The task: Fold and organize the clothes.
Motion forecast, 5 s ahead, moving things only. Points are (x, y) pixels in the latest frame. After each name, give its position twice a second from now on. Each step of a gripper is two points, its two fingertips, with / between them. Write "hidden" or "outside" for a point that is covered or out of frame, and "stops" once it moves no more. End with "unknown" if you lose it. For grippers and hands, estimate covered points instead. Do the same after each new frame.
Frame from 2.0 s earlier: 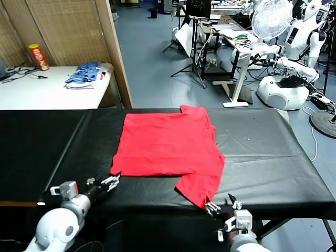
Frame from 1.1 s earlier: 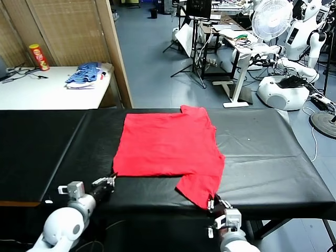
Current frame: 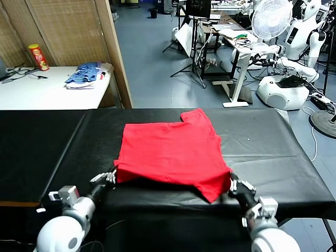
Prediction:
red T-shirt: (174, 154) (171, 145) (170, 146) (170, 146) (170, 150) (171, 160) stops
robot's left gripper: (117, 165)/(119, 165) (115, 158)/(116, 158) (106, 161)/(124, 162) (112, 173)/(126, 173) (110, 177)/(112, 177) (109, 192)/(113, 193) (99, 179)/(120, 182) (109, 137)/(127, 137) (119, 132)/(135, 131) (124, 132)/(135, 130) (127, 131)/(128, 131)
robot's right gripper: (224, 156)/(223, 156) (216, 148)/(214, 148) (229, 161)/(210, 164) (219, 170)/(215, 170) (222, 184)/(220, 184) (227, 194)/(217, 196) (242, 158)/(220, 161) (229, 128)/(212, 130) (221, 124)/(204, 125) (212, 129)/(202, 129) (206, 123)/(205, 123)

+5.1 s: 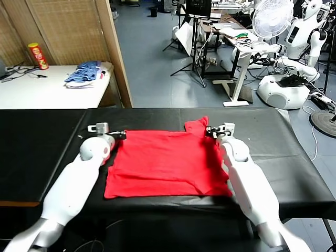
red T-shirt: (171, 162) (169, 168) (167, 173) (167, 174) (167, 174) (166, 174) (161, 172) (163, 173) (163, 173) (161, 172) (155, 171)
robot's left gripper: (125, 131)/(126, 130) (112, 136)/(114, 136) (109, 160)/(111, 161) (104, 170)/(118, 174) (107, 155)/(125, 155) (115, 157)/(123, 156) (113, 152)/(115, 152) (103, 152)/(121, 152) (100, 166)/(119, 163) (113, 171)/(119, 170) (90, 162)/(92, 162)
robot's right gripper: (207, 123)/(206, 123) (217, 136)/(215, 136) (216, 162)/(215, 162) (228, 157)/(212, 160) (222, 145)/(204, 146) (212, 149)/(202, 149) (209, 151)/(207, 151) (223, 152)/(206, 152) (224, 153)/(204, 153) (222, 153)/(202, 153) (226, 154)/(205, 154)

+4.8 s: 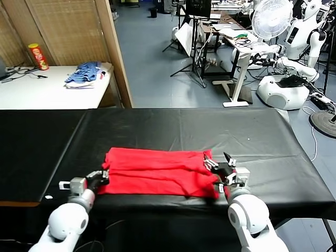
red T-shirt: (160, 172) (149, 170) (141, 168) (147, 168) (150, 168) (149, 168) (149, 168) (149, 168) (150, 168) (140, 167) (129, 165)
robot's left gripper: (108, 166)/(110, 166) (76, 156)/(78, 157) (130, 159)/(132, 159) (149, 154)/(151, 154) (155, 157)/(161, 155) (141, 153)/(158, 150) (115, 159)/(133, 156) (114, 166)/(129, 160) (123, 169)/(128, 166) (110, 159)/(111, 158) (61, 138)/(63, 139)
robot's right gripper: (223, 153)/(203, 154) (226, 156)/(206, 156) (231, 161)/(210, 160) (228, 162)/(207, 161) (224, 161)/(204, 161) (187, 155)/(168, 159) (178, 156)/(160, 166) (184, 154)/(165, 159) (194, 148)/(173, 152) (215, 154)/(193, 156) (225, 156)/(203, 157)

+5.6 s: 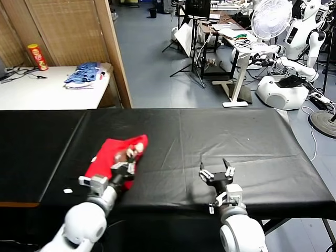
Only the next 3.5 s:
red T-shirt: (114, 163) (123, 166) (126, 166) (137, 162) (141, 160) stops
robot's left gripper: (130, 155)/(132, 156) (140, 150)/(159, 157) (125, 152)/(146, 157) (114, 155)/(135, 159) (107, 160)/(128, 163) (100, 175)/(122, 178) (90, 202)/(112, 203) (88, 204)/(109, 204)
robot's right gripper: (221, 160)/(199, 162) (188, 167)/(169, 169) (161, 165)/(146, 164) (161, 147)/(159, 147) (191, 146)/(174, 157) (226, 186)/(203, 189) (244, 212)/(218, 211) (244, 213)/(218, 212)

